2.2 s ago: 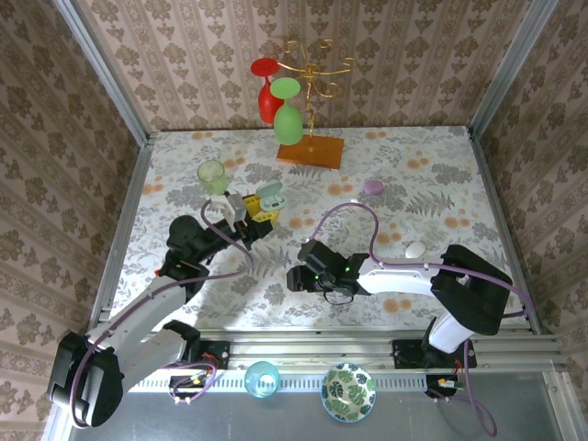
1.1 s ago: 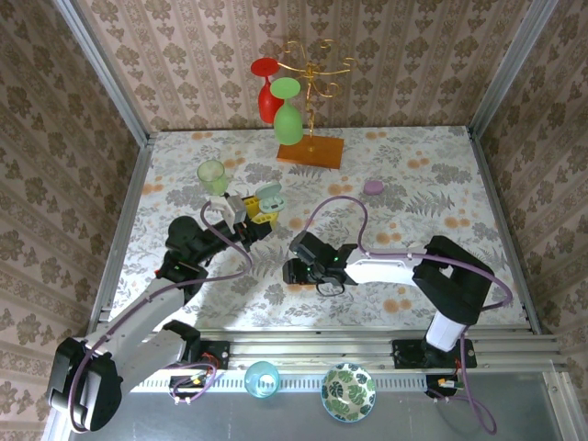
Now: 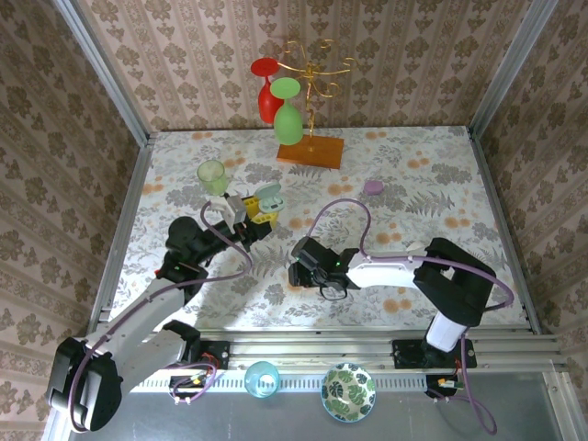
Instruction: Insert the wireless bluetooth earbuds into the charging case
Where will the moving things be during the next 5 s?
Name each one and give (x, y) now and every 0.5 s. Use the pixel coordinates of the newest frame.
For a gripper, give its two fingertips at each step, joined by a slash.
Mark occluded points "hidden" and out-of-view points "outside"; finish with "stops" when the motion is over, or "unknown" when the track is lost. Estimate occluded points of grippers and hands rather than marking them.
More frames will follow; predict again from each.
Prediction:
robot's right gripper: (295, 274)/(309, 274) (290, 270)/(303, 268) (292, 270)/(299, 268) (303, 268)/(307, 267) (325, 264)/(334, 260) (323, 261)/(334, 255) (327, 262)/(333, 257) (328, 265)/(334, 260) (330, 265)/(333, 262) (330, 253)/(334, 251) (302, 223)/(306, 222)

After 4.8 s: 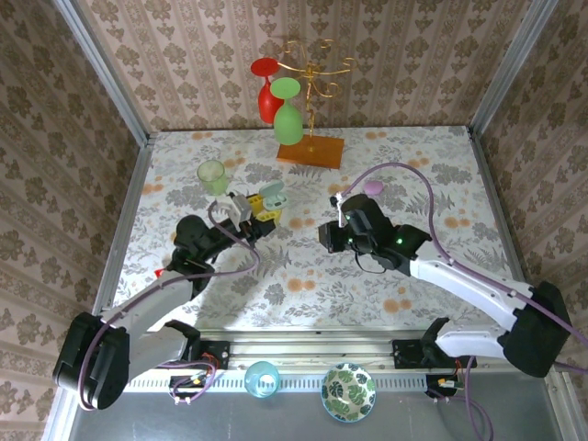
mint green charging case: (273, 196) (281, 200) (282, 201) (283, 202) (284, 203) (284, 205) (287, 211) stops
robot's left gripper: (273, 200)/(279, 209) (280, 203)/(287, 213) (284, 207)/(290, 217) (284, 207)/(290, 217) (284, 207)/(289, 217) (284, 207)/(289, 217) (285, 213)/(291, 223) (283, 212)/(289, 222) (281, 206)/(287, 216) stops
robot's right gripper: (320, 232)/(324, 231) (289, 211)/(291, 209) (279, 207)/(282, 206) (279, 207)/(282, 206) (280, 207)/(286, 205) (287, 200)/(298, 195) (284, 191)/(300, 187) (293, 204)/(309, 200) (299, 204)/(308, 210) (287, 202)/(288, 209) (287, 205)/(288, 208)

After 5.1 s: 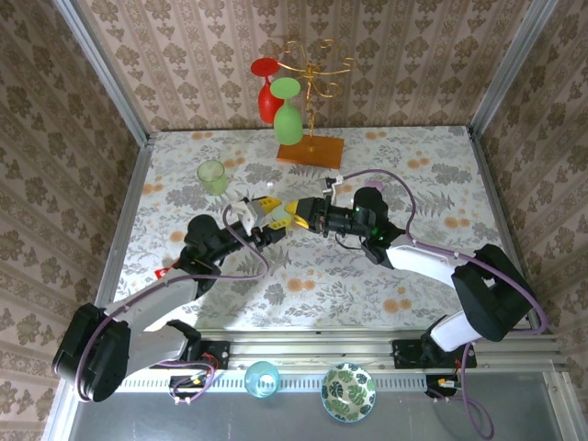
mint green charging case: (283, 212) (299, 208) (315, 204) (316, 198) (318, 191) (319, 186) stops
white charging case: hidden hidden hidden hidden hidden (415, 250) (415, 250) hidden hidden (375, 227) (346, 236)
robot's left gripper: (281, 203)/(290, 217) (283, 205)/(293, 222) (277, 201)/(295, 231) (270, 204)/(291, 232) (268, 205)/(290, 232) (286, 216)/(303, 246) (295, 214)/(311, 244) (298, 212)/(313, 243) (298, 212)/(313, 243) (292, 208)/(310, 238) (297, 213)/(309, 245)
robot's right gripper: (288, 209)/(289, 212) (288, 210)/(289, 213) (320, 199)/(323, 202) (328, 182)/(331, 185) (320, 178)/(328, 185) (349, 190)/(372, 202) (414, 233)/(437, 248) (410, 244)/(428, 256) (409, 250)/(420, 257) (393, 237)/(403, 241) (335, 240)/(342, 233)

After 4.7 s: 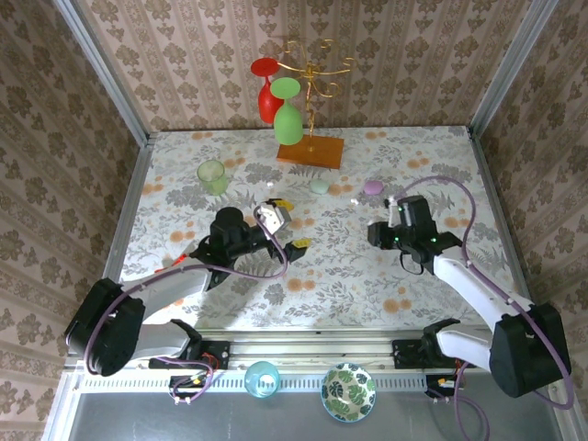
white charging case: (375, 227) (327, 243) (319, 247) (312, 250) (312, 248) (313, 249) (315, 250) (317, 249) (316, 247) (315, 241) (308, 229)
robot's left gripper: (294, 208)/(310, 239) (302, 221)/(308, 256) (312, 239)/(309, 265) (311, 244)/(309, 263) (311, 245)/(309, 262) (311, 250)/(310, 261) (312, 248)/(310, 259) (313, 248)/(311, 258) (313, 246)/(311, 256) (310, 240)/(309, 251) (305, 232)/(305, 242)
robot's right gripper: (371, 231)/(381, 231) (326, 253)/(330, 244) (315, 265)/(317, 254) (314, 261)/(315, 250) (313, 260)/(315, 249) (314, 262)/(315, 251) (316, 261)/(320, 243) (322, 255)/(328, 236) (324, 247)/(331, 227) (327, 234)/(339, 214) (328, 235)/(339, 214)

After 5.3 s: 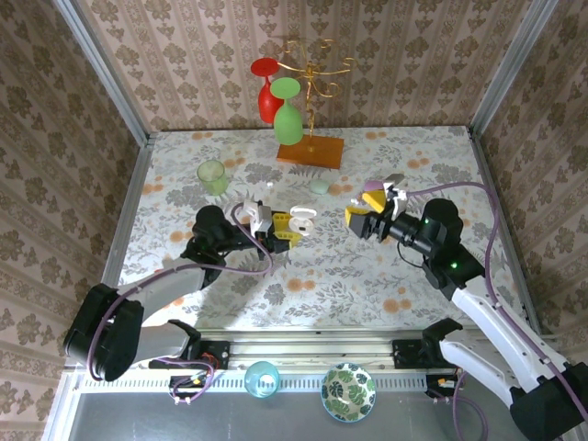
white earbud: (355, 201) hidden hidden (355, 202) hidden hidden hidden hidden hidden (357, 249) hidden
robot's right gripper: (347, 208)/(363, 195) (356, 195)/(374, 196) (349, 194)/(362, 195) (344, 195)/(356, 195) (344, 203)/(354, 203) (346, 208)/(354, 208) (353, 218)/(358, 218) (357, 243)/(363, 245) (353, 244)/(367, 245) (345, 239)/(357, 239) (348, 247)/(358, 248)

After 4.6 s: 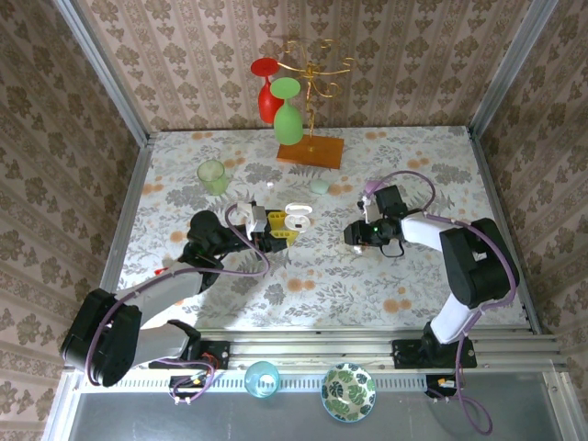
white earbud: (357, 249) hidden hidden (356, 257) hidden hidden hidden hidden hidden (303, 217) (303, 217)
robot's right gripper: (345, 238)/(356, 239) (349, 249)/(358, 249) (351, 251)/(356, 252) (354, 252)/(356, 252) (369, 238)/(371, 239) (371, 231)/(373, 231) (374, 226)/(375, 226) (372, 212)/(373, 212) (355, 212)/(356, 212) (319, 213)/(320, 213) (309, 214)/(309, 214)

